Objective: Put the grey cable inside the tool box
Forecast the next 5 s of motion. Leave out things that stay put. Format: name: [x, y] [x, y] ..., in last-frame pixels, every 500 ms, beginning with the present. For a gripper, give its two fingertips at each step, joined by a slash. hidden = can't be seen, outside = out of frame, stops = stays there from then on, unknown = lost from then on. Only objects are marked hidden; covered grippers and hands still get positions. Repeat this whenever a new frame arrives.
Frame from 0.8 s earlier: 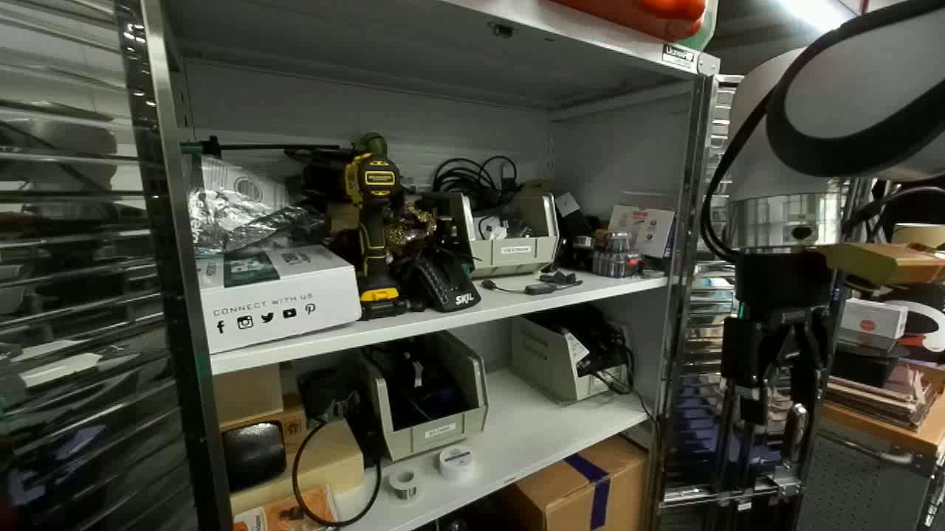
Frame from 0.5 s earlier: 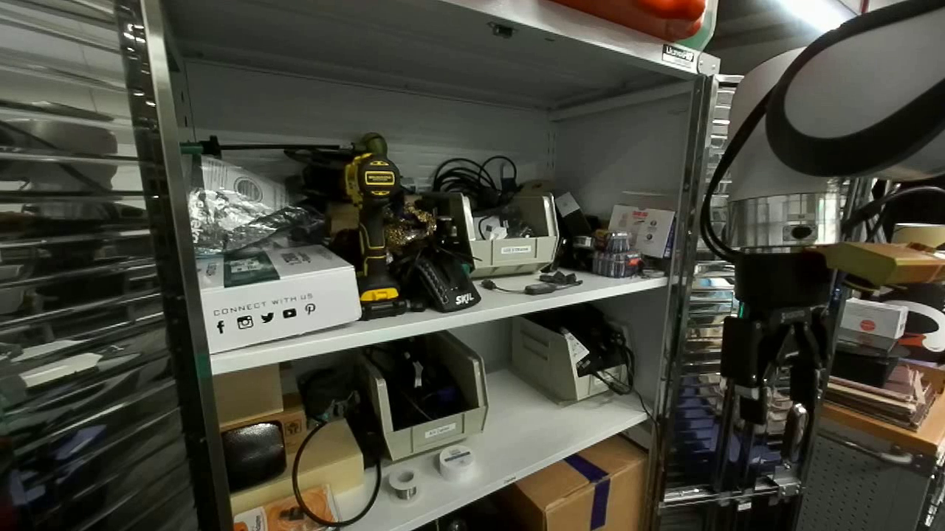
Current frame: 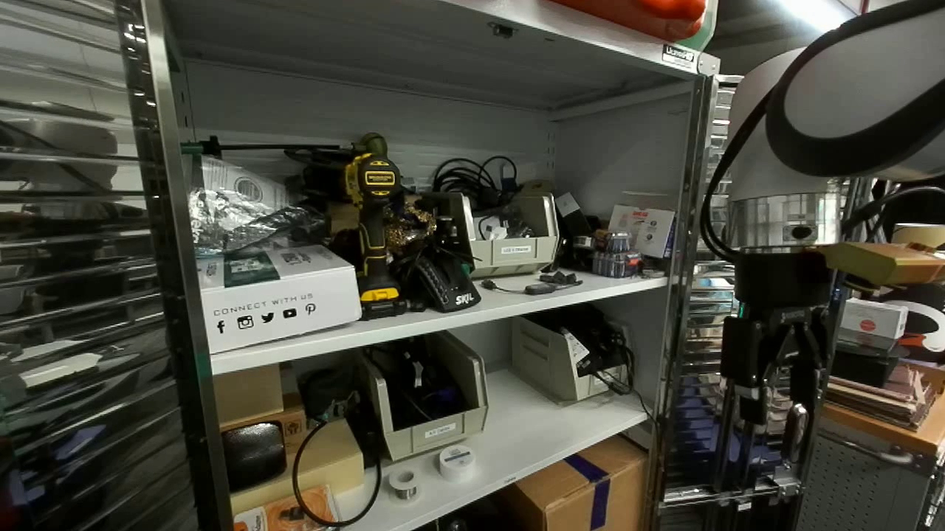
gripper: [801, 402]/[755, 420] [770, 395]/[721, 410] [677, 362]/[621, 367] [622, 309]/[567, 305] [597, 299]/[546, 290] [571, 287]/[524, 276] [570, 297]/[524, 288] [564, 294]/[523, 287] [557, 294]/[539, 291] [565, 293]/[546, 292] [593, 274]/[574, 272]

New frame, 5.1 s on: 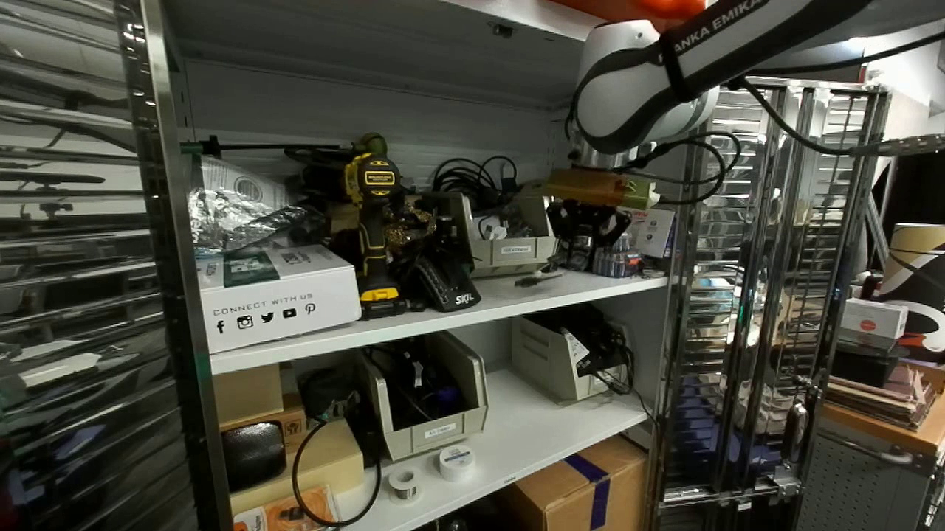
grey cable with adapter plugs: [555, 273] [539, 241] [518, 217] [504, 209] [498, 211] [496, 218] [499, 227] [505, 236] stops
gripper: [590, 263]/[572, 260] [561, 232]/[544, 225] [540, 200]/[526, 190] [528, 184]/[514, 175] [511, 187]/[497, 180] [500, 201]/[485, 200] [504, 208]/[490, 210] [514, 201]/[488, 203] [507, 201]/[470, 198] [517, 211]/[477, 201] [573, 239]/[528, 231]

